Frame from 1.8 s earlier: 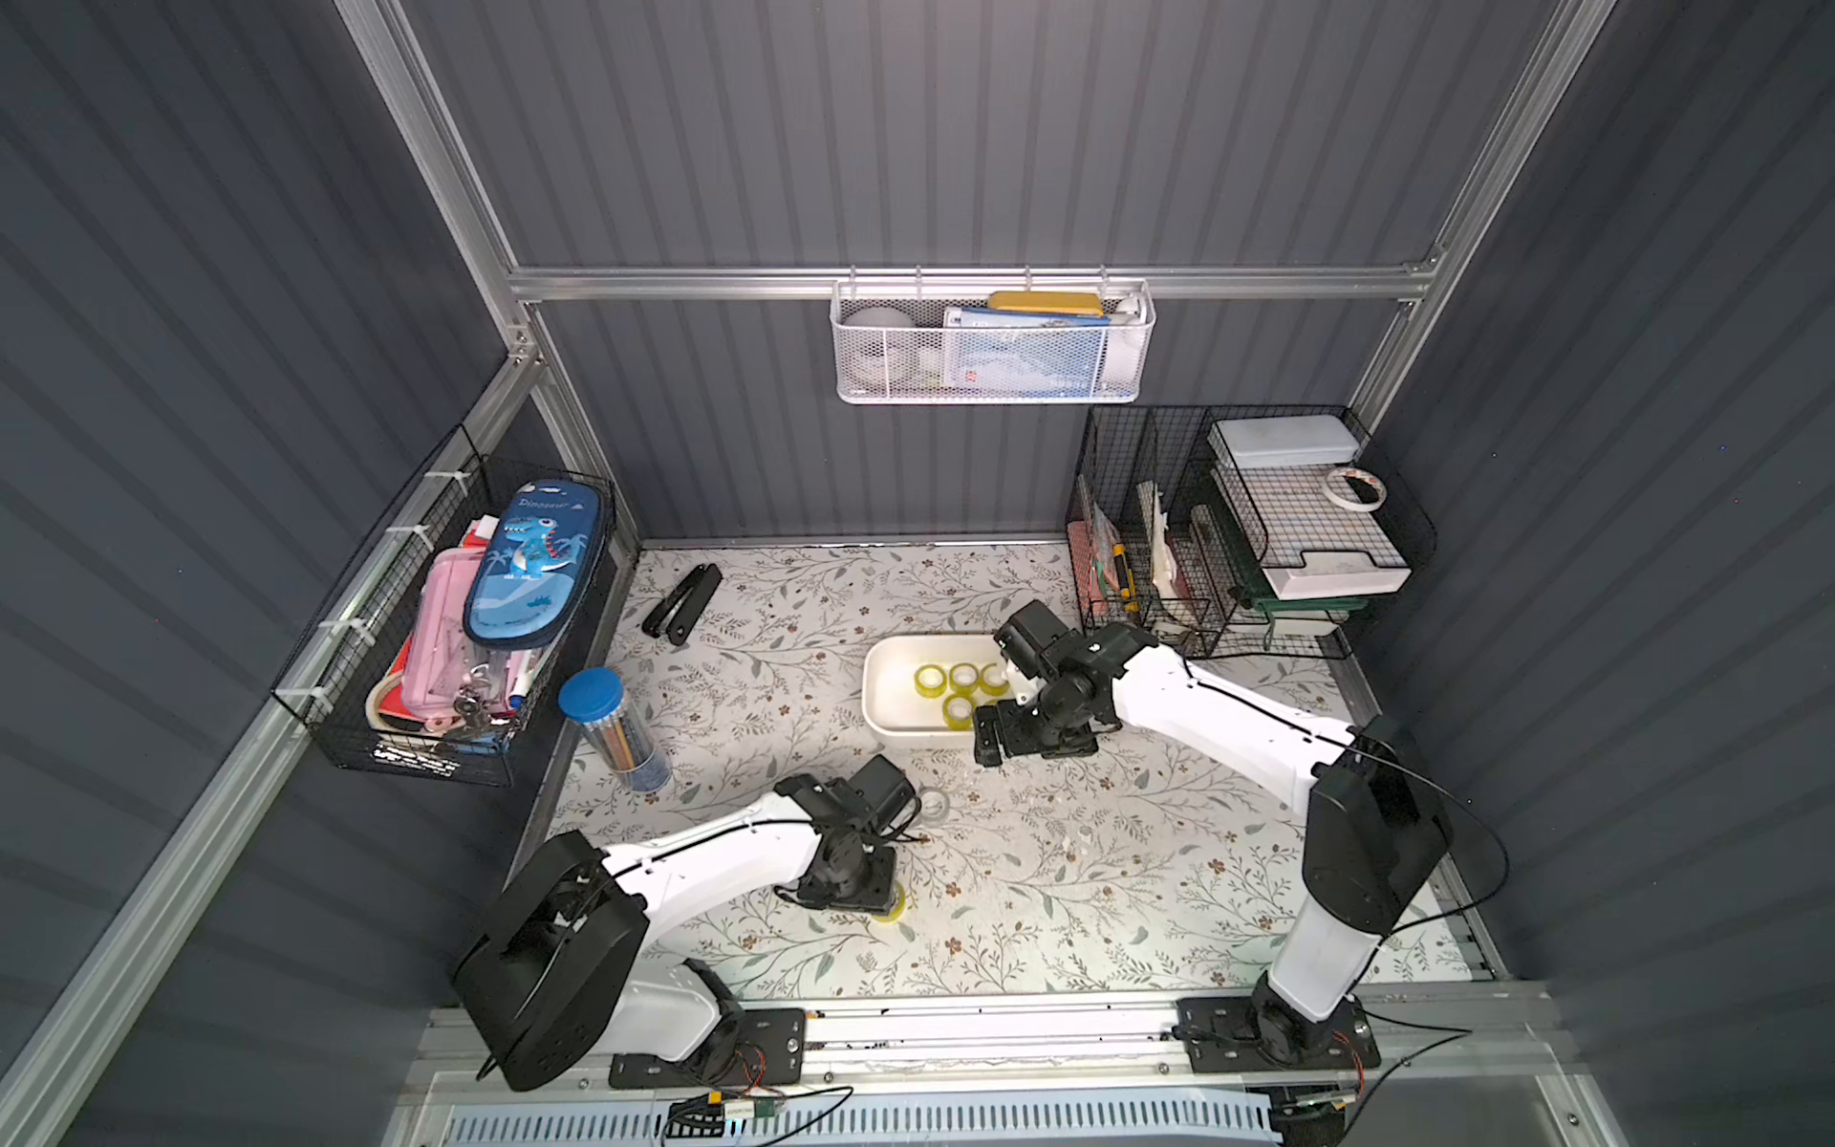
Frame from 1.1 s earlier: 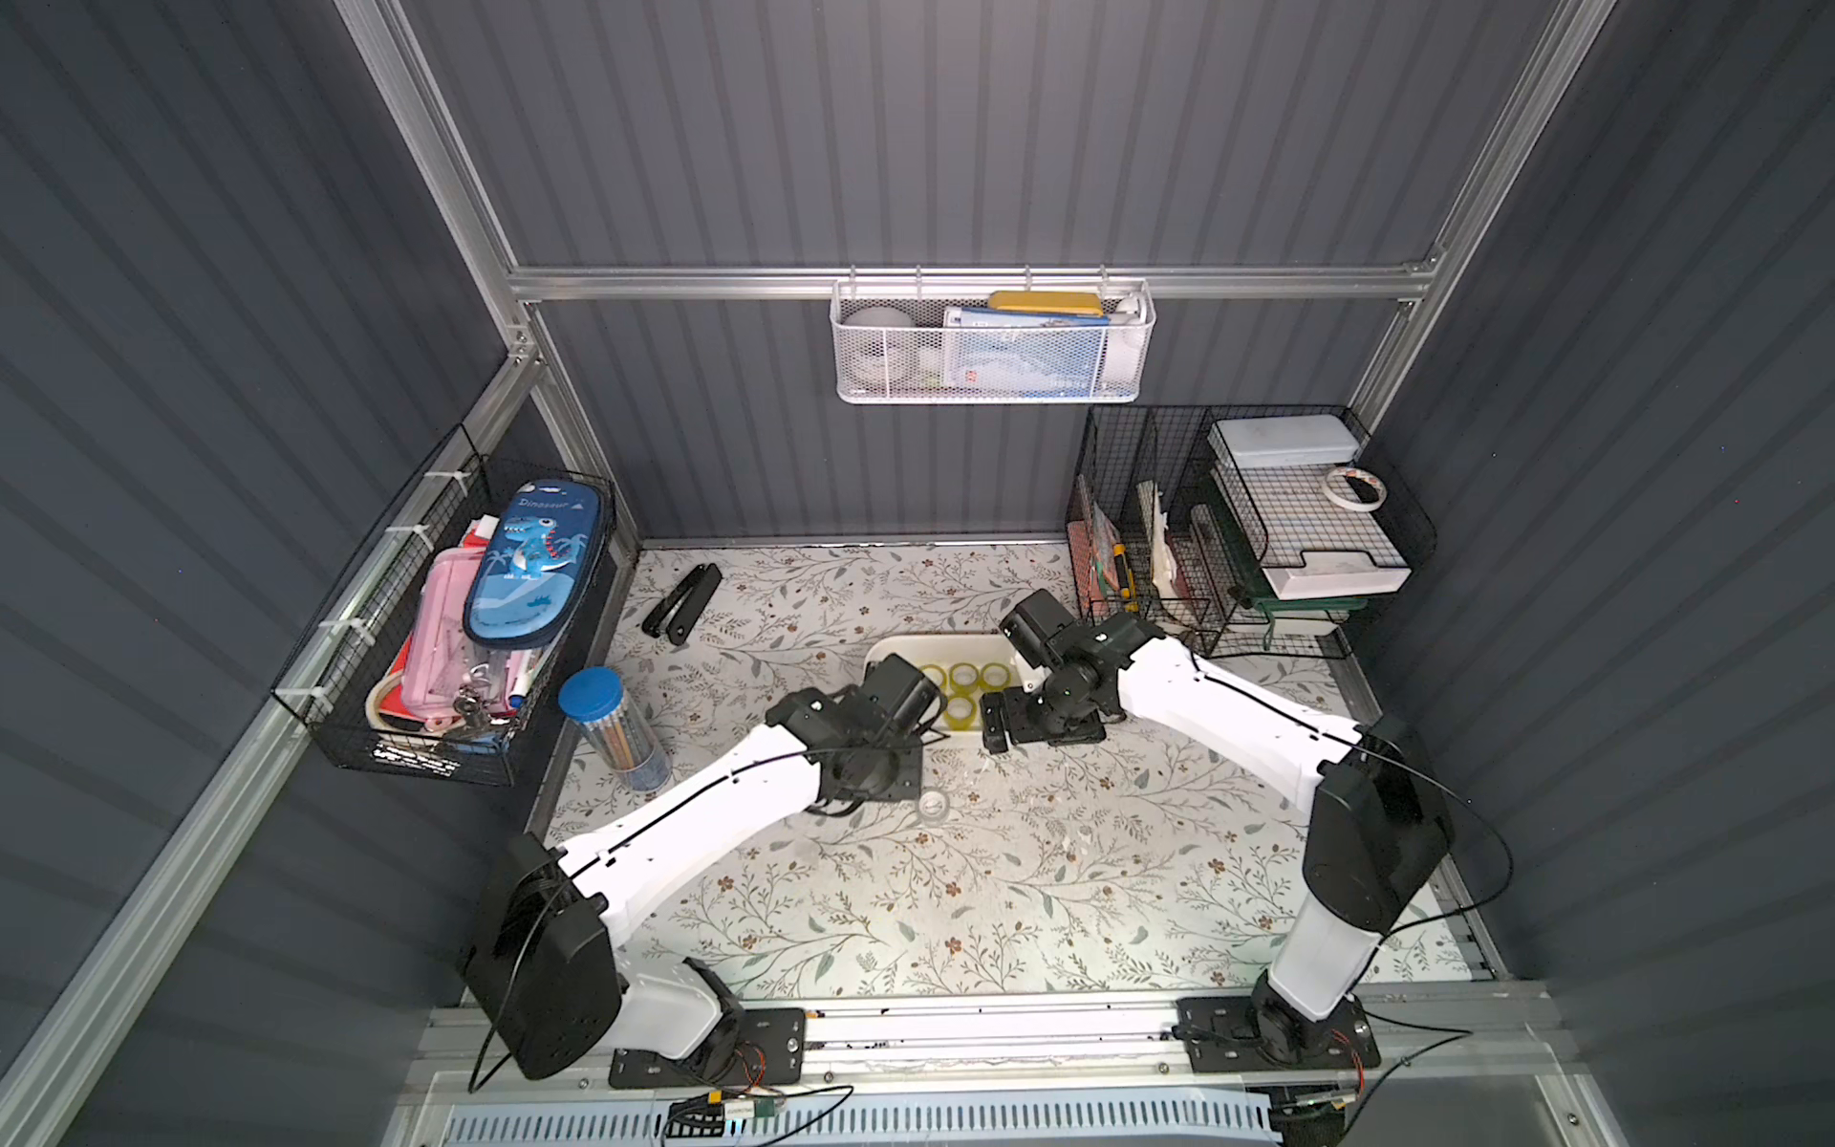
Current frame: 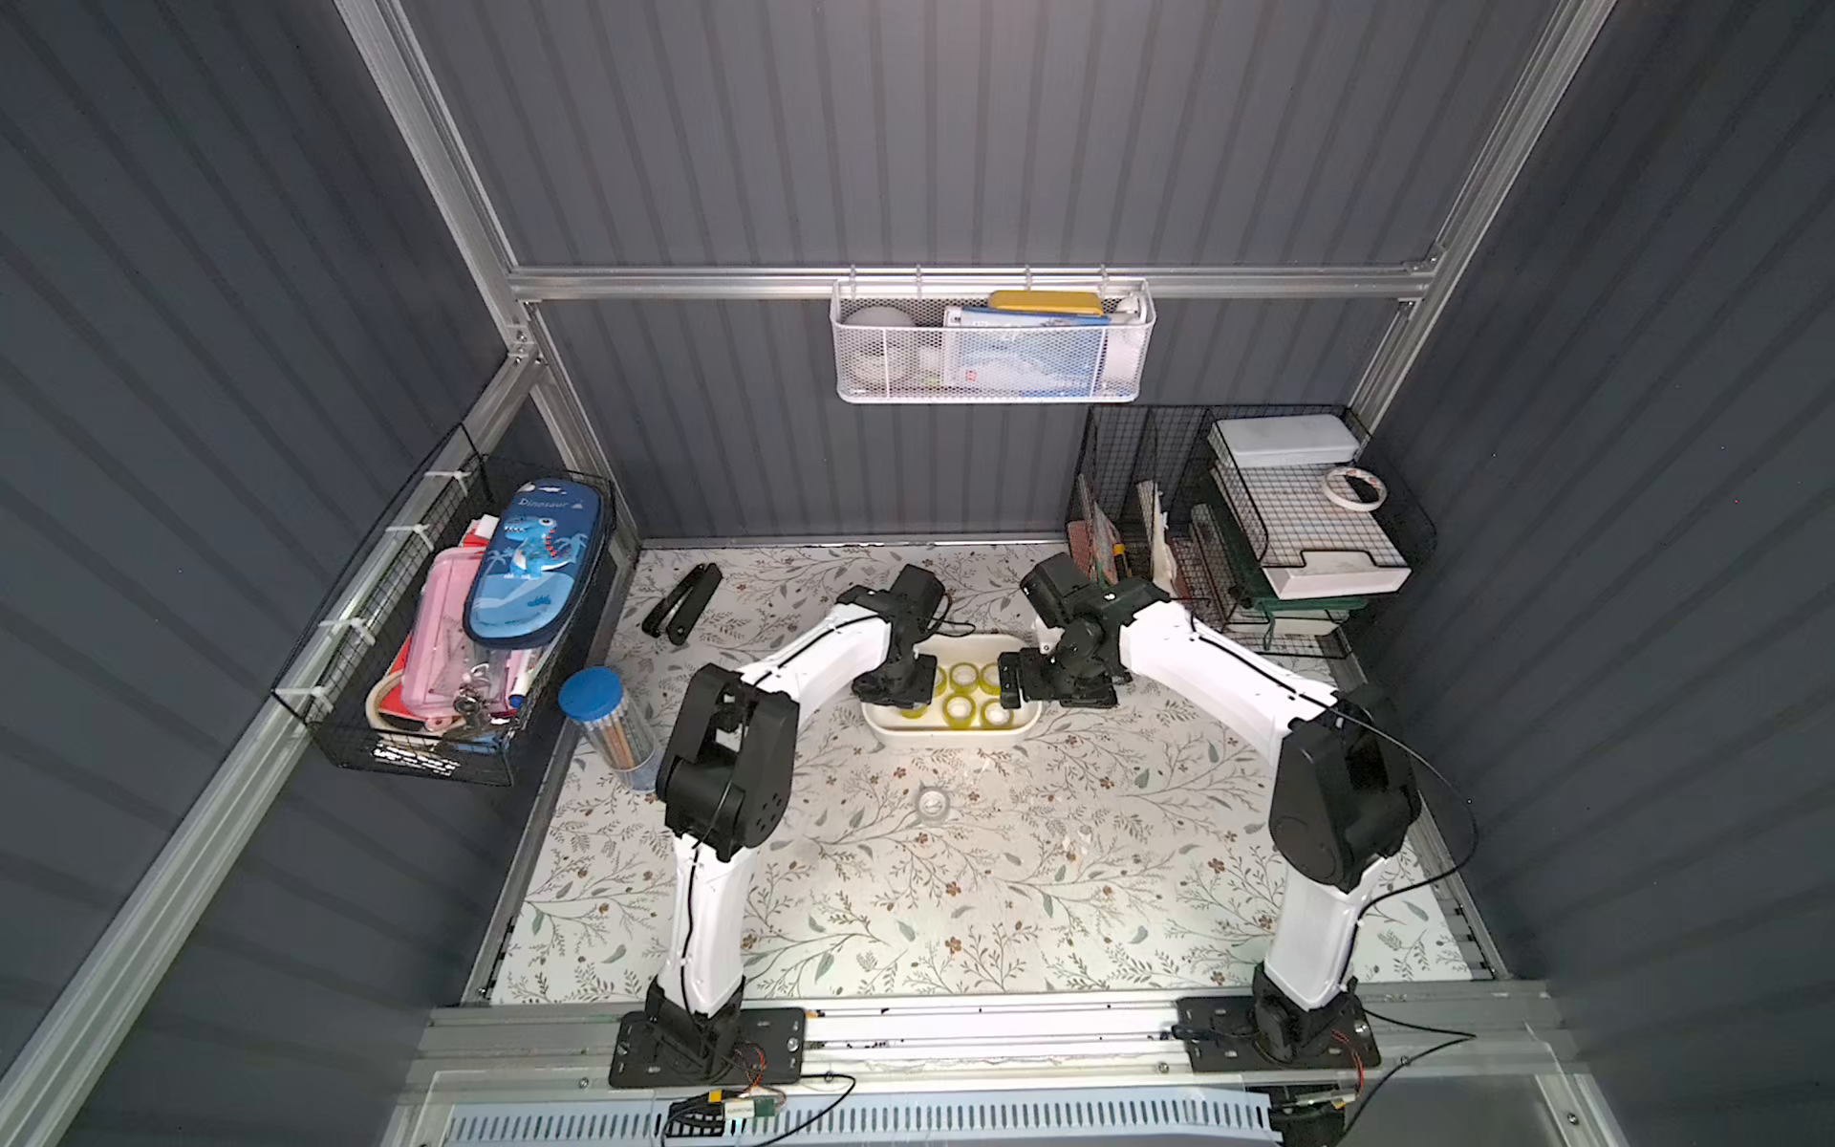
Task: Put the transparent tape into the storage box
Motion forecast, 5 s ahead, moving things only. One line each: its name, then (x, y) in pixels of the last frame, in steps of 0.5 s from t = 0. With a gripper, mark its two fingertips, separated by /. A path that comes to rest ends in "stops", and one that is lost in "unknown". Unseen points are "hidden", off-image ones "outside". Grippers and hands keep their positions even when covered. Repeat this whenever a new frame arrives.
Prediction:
left gripper: (900, 705)/(926, 703) (907, 714)/(933, 708) (912, 716)/(938, 709) (909, 715)/(936, 707) (899, 701)/(927, 698) (887, 766)/(904, 751) (905, 809)/(923, 792) (919, 820)/(936, 800) (923, 818)/(940, 798) (914, 760)/(931, 747) (896, 702)/(920, 695)
right gripper: (1009, 705)/(1004, 657) (1006, 705)/(1000, 656) (1003, 703)/(997, 654) (1000, 702)/(994, 653) (997, 700)/(992, 652) (989, 710)/(986, 661) (989, 730)/(986, 681) (996, 741)/(991, 690) (1000, 745)/(994, 693) (1001, 743)/(995, 692) (973, 706)/(967, 657)

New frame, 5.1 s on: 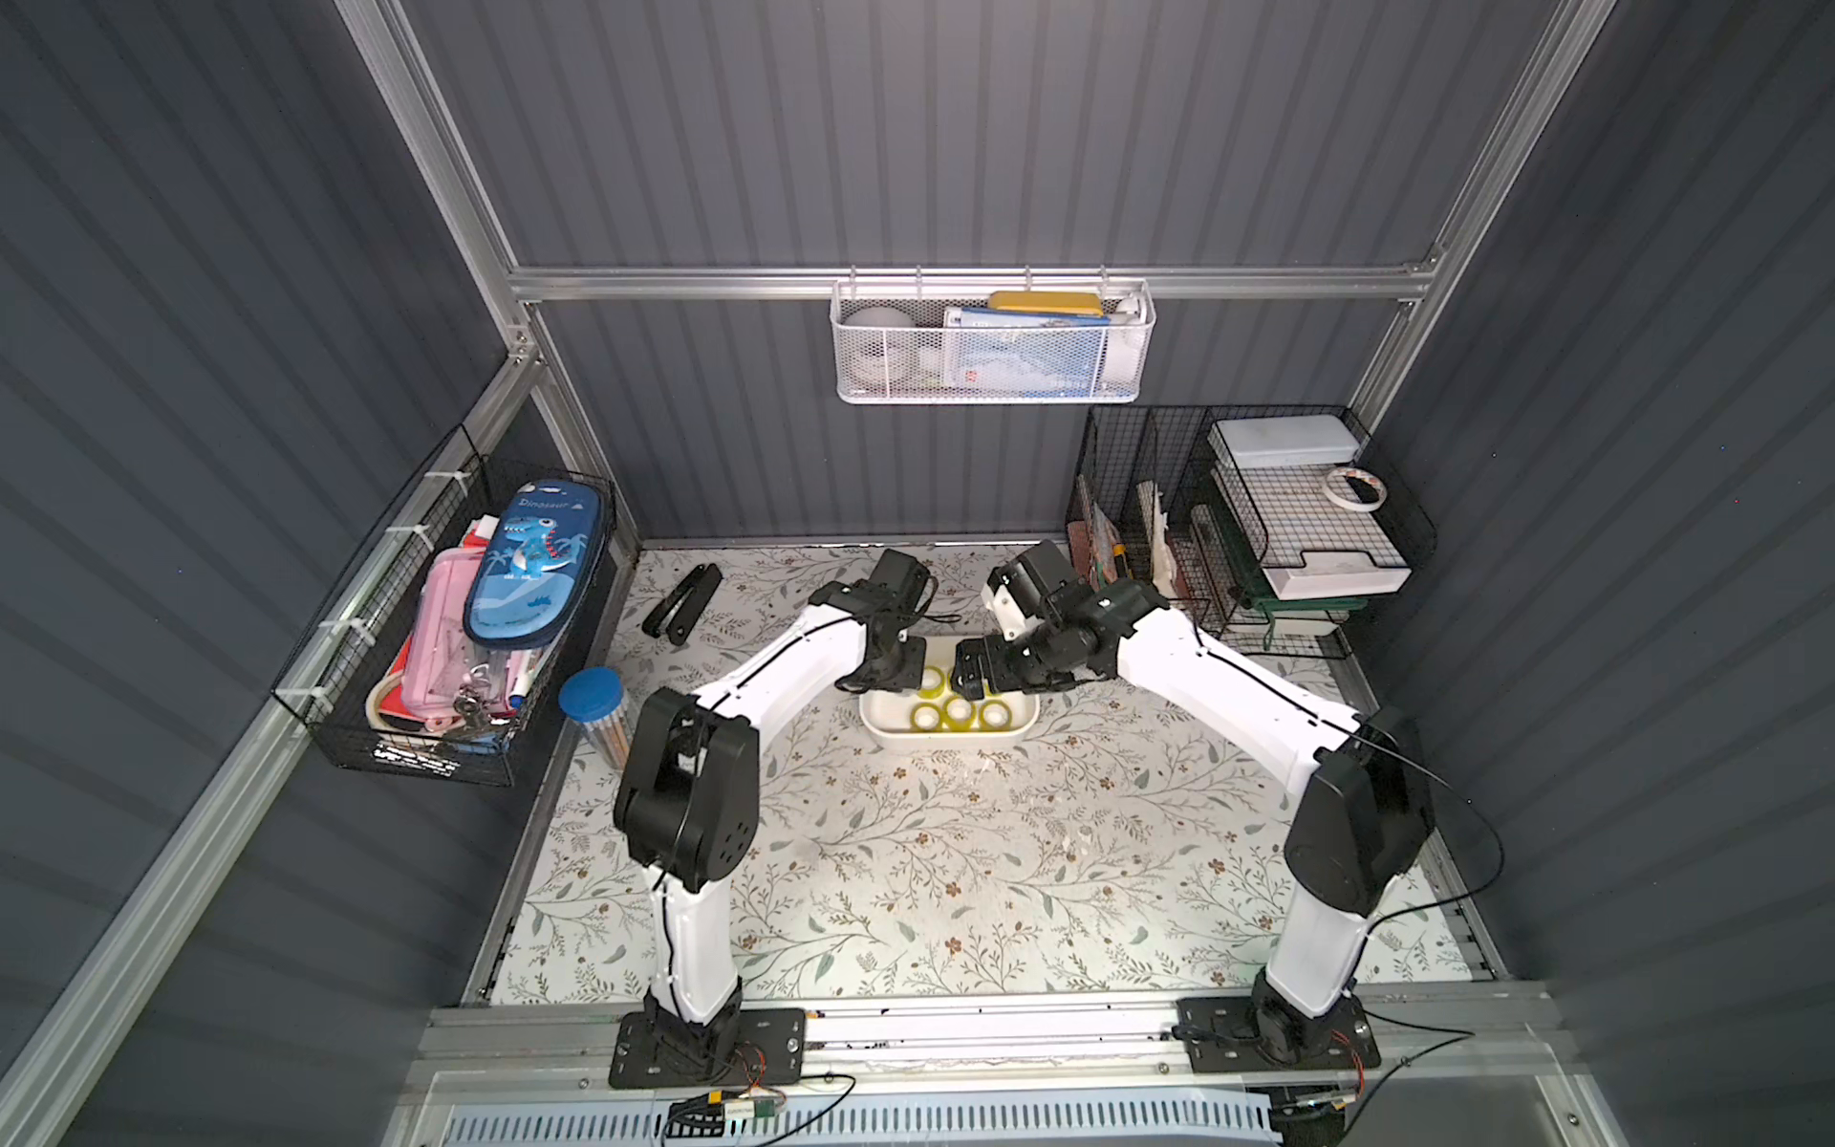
left gripper: (892, 691)/(917, 685) (887, 694)/(913, 688) (886, 697)/(912, 692) (885, 698)/(912, 695) (882, 691)/(911, 688) (873, 661)/(900, 655) (852, 685)/(872, 662) (783, 677)/(813, 665) (724, 669)/(769, 667) (715, 705)/(780, 705) (717, 703)/(791, 703)
right gripper: (966, 697)/(960, 648) (965, 698)/(961, 648) (966, 700)/(963, 648) (966, 700)/(963, 648) (969, 699)/(966, 647) (998, 686)/(996, 634) (1087, 645)/(1087, 594) (1137, 657)/(1144, 606) (1166, 679)/(1179, 633) (1194, 703)/(1211, 664) (1178, 734)/(1192, 696)

